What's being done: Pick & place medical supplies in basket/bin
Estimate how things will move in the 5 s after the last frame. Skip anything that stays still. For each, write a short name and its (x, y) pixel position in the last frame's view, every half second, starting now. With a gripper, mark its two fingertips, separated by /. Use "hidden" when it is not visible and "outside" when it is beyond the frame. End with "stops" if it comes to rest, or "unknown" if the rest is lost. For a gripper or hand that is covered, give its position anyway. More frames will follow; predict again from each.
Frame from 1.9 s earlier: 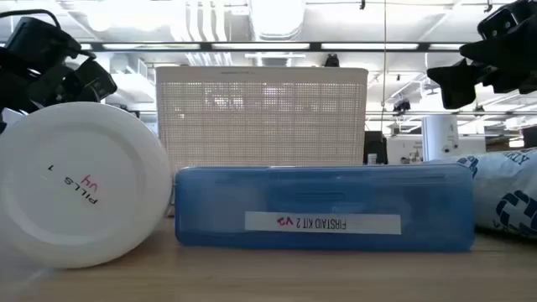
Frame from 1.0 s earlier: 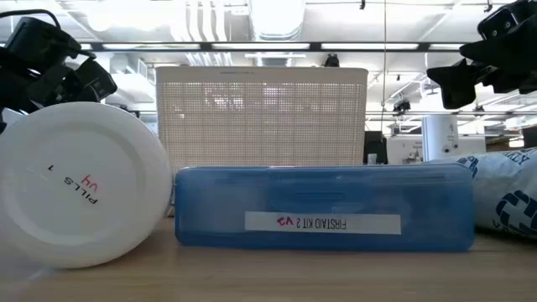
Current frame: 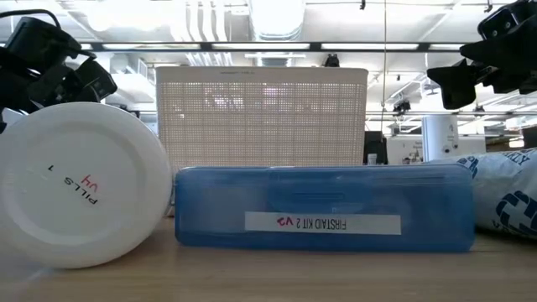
robot's left gripper: (139, 154)/(131, 143) (139, 154)/(131, 143) (139, 154)/(131, 143) (140, 153)/(131, 144) (129, 167)/(147, 141) (48, 135)/(56, 109) outside outside outside outside outside
robot's right gripper: (458, 53)/(429, 72) (459, 53)/(428, 71) (458, 50)/(429, 74) (439, 61)/(420, 82) (430, 63)/(415, 84) (431, 63)/(415, 84) (430, 64)/(415, 84) (428, 68)/(414, 83) (428, 72)/(414, 82) stops

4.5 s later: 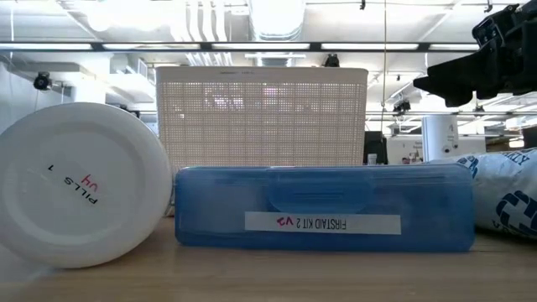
orange pill bottle with white cap: hidden hidden hidden hidden (170, 11) (227, 40) hidden hidden hidden hidden hidden
robot's left gripper: outside outside outside outside outside (238, 64)/(247, 54) (222, 50)/(237, 37) (132, 84)/(151, 89) (117, 135)/(137, 137) (127, 150)/(152, 150) (116, 166)/(139, 173)
robot's right gripper: (426, 73)/(413, 83) (426, 73)/(413, 83) (425, 73)/(413, 83) (424, 74)/(413, 83) (423, 74)/(413, 83) (422, 74)/(412, 83) (420, 55)/(411, 70) (411, 69)/(412, 81) stops

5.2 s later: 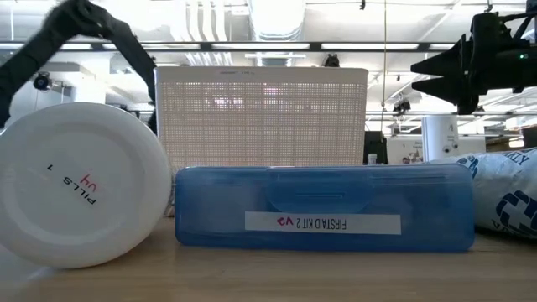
robot's left gripper: (114, 170)/(133, 180) (117, 168)/(134, 180) (113, 175)/(130, 186) (121, 181)/(133, 187) (134, 153)/(147, 157) (179, 74)/(190, 69) (227, 78)/(238, 64) (240, 18)/outside (227, 8)/outside (215, 19)/outside (203, 16)/outside
robot's right gripper: (410, 69)/(411, 84) (410, 70)/(411, 84) (410, 71)/(411, 85) (410, 72)/(411, 86) (409, 75)/(412, 87) (409, 75)/(412, 86) (409, 75)/(412, 87) (412, 54)/(409, 79) (414, 104)/(419, 125) (409, 153)/(418, 160) (410, 195)/(425, 200)

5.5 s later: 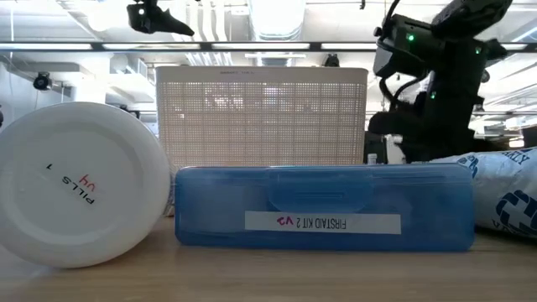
robot's left gripper: (194, 28)/outside (190, 29)/outside (126, 70)/(145, 52) (72, 105)/(104, 100) outside/(20, 152) outside outside outside/(22, 190) (47, 157)/(78, 171) (96, 161)/(122, 170) (117, 179)/(119, 192)
robot's right gripper: (414, 195)/(423, 197) (355, 32)/(357, 39) (293, 52)/(303, 62) (285, 49)/(300, 58) (293, 53)/(307, 61) (296, 63)/(310, 69) (297, 65)/(311, 71) (298, 65)/(311, 71) (298, 66)/(311, 72) (302, 71)/(315, 76) (300, 69)/(314, 76)

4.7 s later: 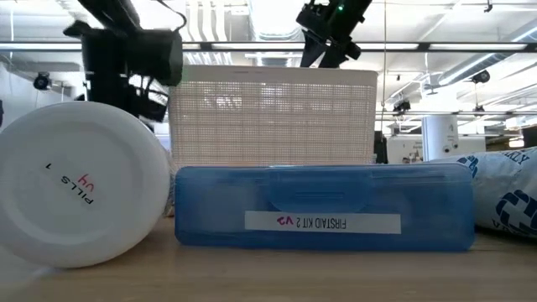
robot's left gripper: (108, 164)/(123, 176) (123, 182)/(122, 194) (123, 182)/(124, 193) (109, 182)/(104, 195) (138, 140)/(127, 161) (134, 151)/(159, 148) (136, 140)/(141, 131) (150, 151)/(151, 164) (155, 158)/(154, 171) (163, 172)/(156, 182) (162, 177)/(152, 176)

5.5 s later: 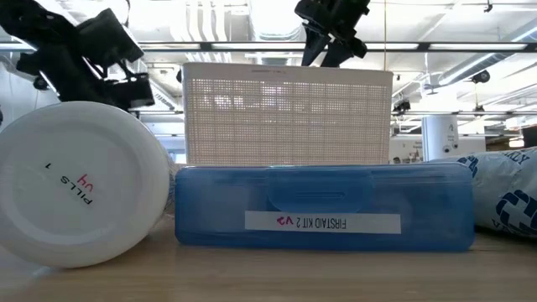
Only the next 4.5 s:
robot's left gripper: (148, 164)/(146, 164) (167, 162)/(174, 160) (168, 175)/(172, 177) (112, 191)/(110, 187) (162, 166)/(177, 155) (166, 195)/(190, 199) (146, 194)/(156, 196) (141, 167)/(142, 167) (152, 141)/(153, 146) (171, 162)/(165, 173)
robot's right gripper: (304, 68)/(318, 76) (305, 69)/(318, 76) (306, 70)/(320, 77) (311, 79)/(325, 84) (313, 82)/(326, 87) (320, 86)/(332, 90) stops

